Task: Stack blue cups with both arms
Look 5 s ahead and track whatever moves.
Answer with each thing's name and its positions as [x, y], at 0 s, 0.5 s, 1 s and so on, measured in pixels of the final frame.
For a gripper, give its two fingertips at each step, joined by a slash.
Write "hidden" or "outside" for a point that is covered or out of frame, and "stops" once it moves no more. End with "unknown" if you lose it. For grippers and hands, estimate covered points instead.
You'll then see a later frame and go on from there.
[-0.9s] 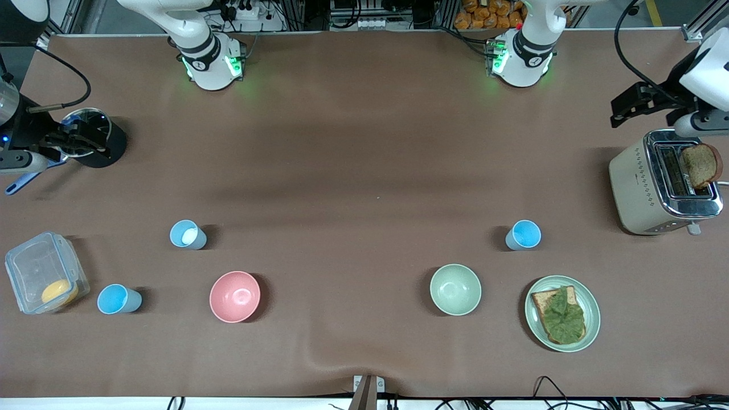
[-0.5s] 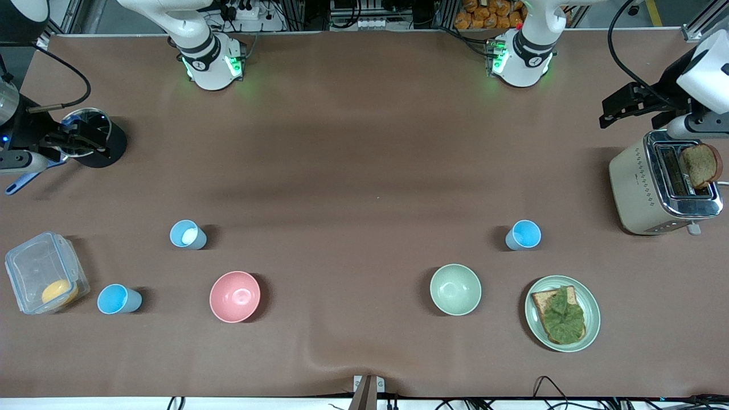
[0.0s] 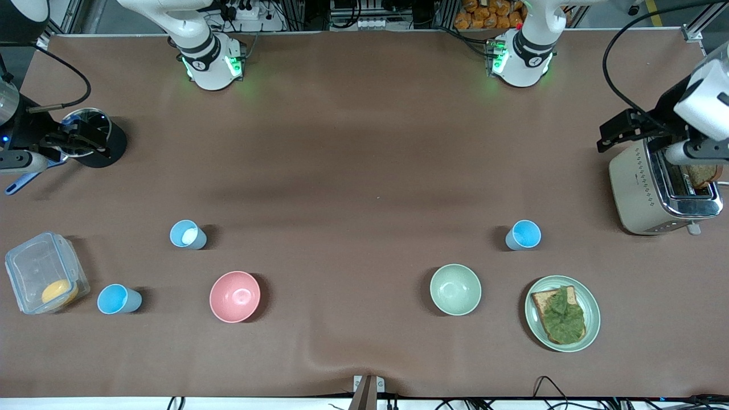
robot's left gripper: [600, 148]/[647, 148] [588, 169]/[631, 167] [562, 201]/[600, 199] [547, 234]/[581, 232] [537, 246]/[569, 240] [535, 246]/[566, 240] [537, 248]/[569, 242] [525, 245]/[558, 237] [527, 236]/[558, 230] [527, 232]/[543, 229] [537, 238]/[538, 238]
robot's right gripper: [63, 158]/[108, 154] [85, 157]/[128, 153] [123, 197]/[161, 192] [163, 221]/[196, 217] [178, 231]/[210, 227] [194, 231]/[208, 231] [198, 244]/[199, 244] [244, 231]/[245, 231] [337, 189]/[338, 189] [366, 188]/[366, 188] [365, 190]/[368, 190]

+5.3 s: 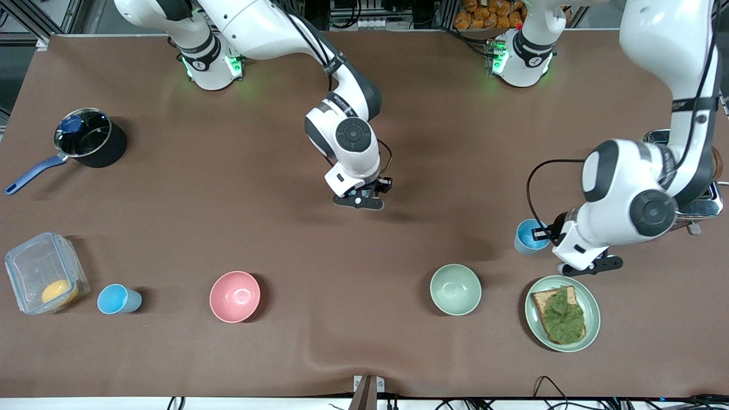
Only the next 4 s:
bright blue cup: [530, 236] [467, 213] [400, 186] [367, 177] [355, 178] [357, 181] stops
robot's left gripper: [542, 235]/[544, 234] [491, 216]/[493, 216] [412, 185]/[414, 184] [380, 177]/[382, 177] [365, 176]/[367, 176] [361, 175]/[369, 174] [371, 195]/[401, 189] [480, 219]/[517, 207] [558, 189]/[601, 182]
robot's right gripper: [361, 190]/[375, 192] [320, 194]/[354, 199] [231, 211]/[268, 211] [134, 217]/[171, 211] [115, 184]/[153, 178] [97, 178]/[138, 172] [75, 175]/[119, 169] [82, 170]/[125, 168] [82, 170]/[125, 168]

